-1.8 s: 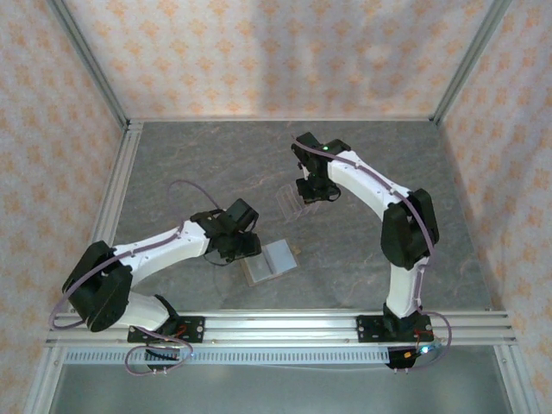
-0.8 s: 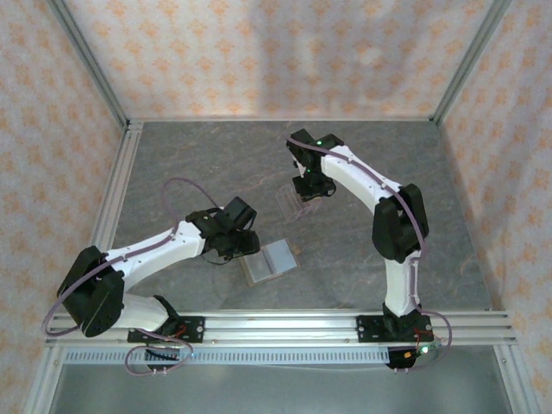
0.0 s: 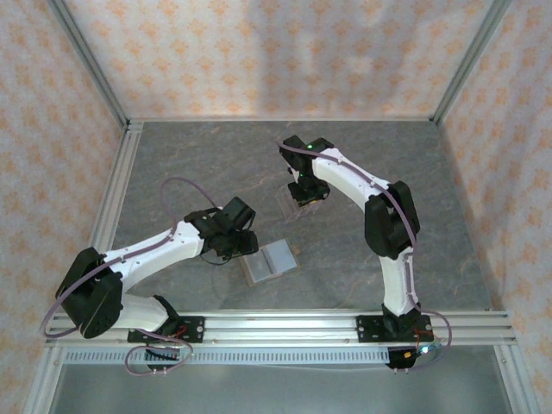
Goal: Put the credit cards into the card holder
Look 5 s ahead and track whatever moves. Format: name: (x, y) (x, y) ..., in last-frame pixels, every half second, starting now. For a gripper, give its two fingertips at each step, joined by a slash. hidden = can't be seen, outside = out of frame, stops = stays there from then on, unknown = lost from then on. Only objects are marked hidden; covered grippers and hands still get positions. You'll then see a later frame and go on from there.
robot's right gripper: (305, 204)/(311, 201) (306, 203)/(311, 201) (307, 206)/(312, 203) (309, 207)/(313, 205) (312, 205)/(312, 205) (315, 201)/(315, 201) (318, 199)/(318, 199) (311, 198)/(317, 195) (298, 199)/(305, 195) stops

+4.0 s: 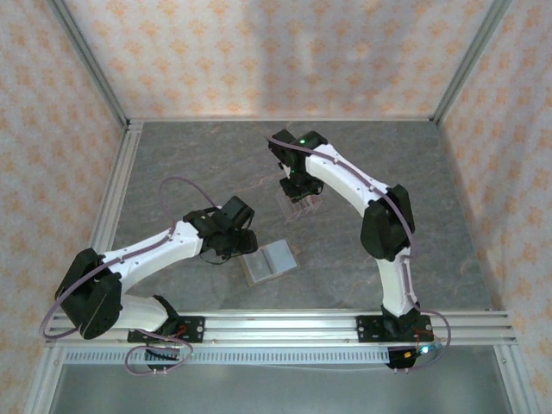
pale pink credit card: (304, 196) (304, 196) (304, 196) (304, 196) (304, 196) (304, 192) (285, 228) (278, 240) (274, 244) (271, 248) (270, 248)
robot's left gripper: (238, 250)/(252, 246) (236, 248)/(250, 245) (236, 248)/(249, 244) (236, 248)/(249, 244) (237, 247)/(251, 243) (237, 248)/(251, 245) (238, 253)/(252, 250) (243, 258)/(254, 256) stops
robot's right gripper: (298, 199)/(305, 195) (299, 197)/(305, 194) (300, 197)/(305, 195) (304, 194)/(304, 194) (309, 192)/(309, 192) (312, 177)/(312, 177) (294, 227)/(294, 227) (284, 247)/(284, 247) (282, 250)/(282, 250) (279, 253)/(279, 253) (278, 252)/(278, 252)

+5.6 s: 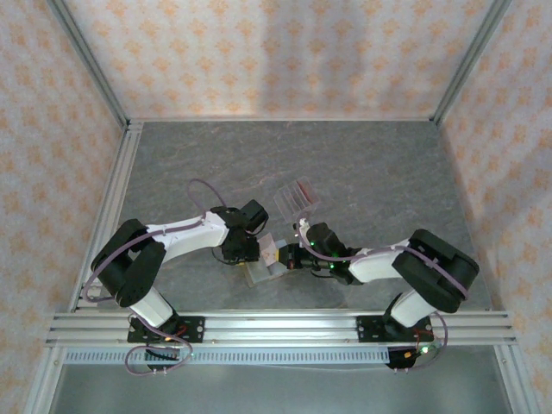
pale pink credit card: (269, 249) (266, 251) (267, 258) (270, 263) (264, 265) (259, 267) (257, 268) (257, 267) (257, 267) (260, 264) (265, 260)
robot's left gripper: (244, 261)/(252, 260) (244, 261)/(252, 260) (244, 261)/(252, 260) (244, 261)/(252, 260) (243, 261)/(252, 260) (243, 261)/(252, 260) (240, 262)/(240, 262) (242, 268)/(242, 268) stops
robot's right gripper: (277, 254)/(277, 254) (274, 256)/(274, 256) (276, 261)/(276, 261) (280, 269)/(280, 269) (274, 269)/(274, 269) (269, 272)/(269, 272) (269, 272)/(269, 272) (268, 271)/(268, 271) (264, 273)/(264, 273) (260, 264)/(264, 263) (265, 260)/(268, 259)

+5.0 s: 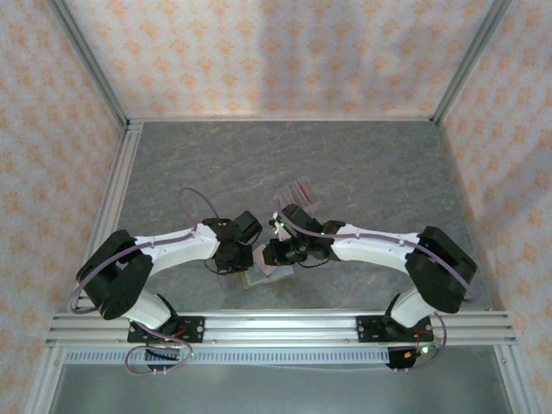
robot's right gripper: (265, 260)/(268, 260) (266, 262)/(271, 262) (269, 254)/(276, 253) (273, 259)/(281, 257) (270, 262)/(277, 261) (269, 270)/(275, 268) (270, 250)/(277, 249) (259, 244)/(263, 244) (260, 248)/(263, 248) (257, 257)/(259, 257) (252, 238)/(254, 237)

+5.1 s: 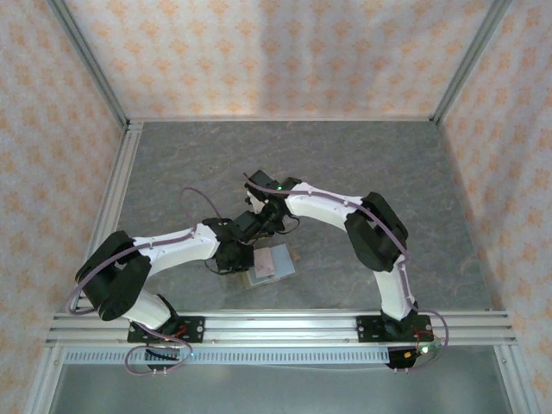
robot's right gripper: (252, 238)/(254, 238) (256, 252)/(258, 251) (258, 250)/(262, 249) (270, 256)/(275, 256) (265, 262)/(270, 262) (260, 262)/(264, 262) (266, 261)/(271, 261) (266, 263)/(271, 262) (261, 267)/(265, 267) (265, 265)/(270, 265) (265, 268)/(271, 267)

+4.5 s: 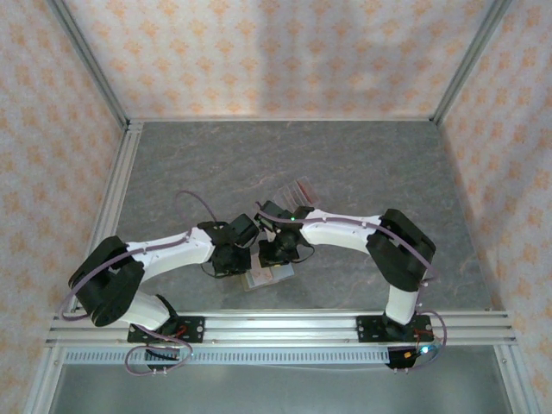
robot's left gripper: (240, 270)/(240, 270) (238, 272)/(238, 272) (237, 274)/(237, 274) (237, 274)/(237, 274) (237, 274)/(237, 274) (237, 274)/(237, 274) (237, 274)/(237, 274) (238, 274)/(238, 274) (238, 274)/(238, 274) (235, 274)/(235, 274) (217, 261)/(217, 261)
robot's right gripper: (265, 265)/(270, 264) (265, 268)/(271, 267) (261, 268)/(266, 268) (259, 266)/(264, 265) (267, 244)/(273, 243) (271, 248)/(277, 246) (273, 251)/(276, 249) (275, 251)/(275, 251) (254, 255)/(256, 255) (250, 258)/(254, 259) (236, 252)/(242, 252)

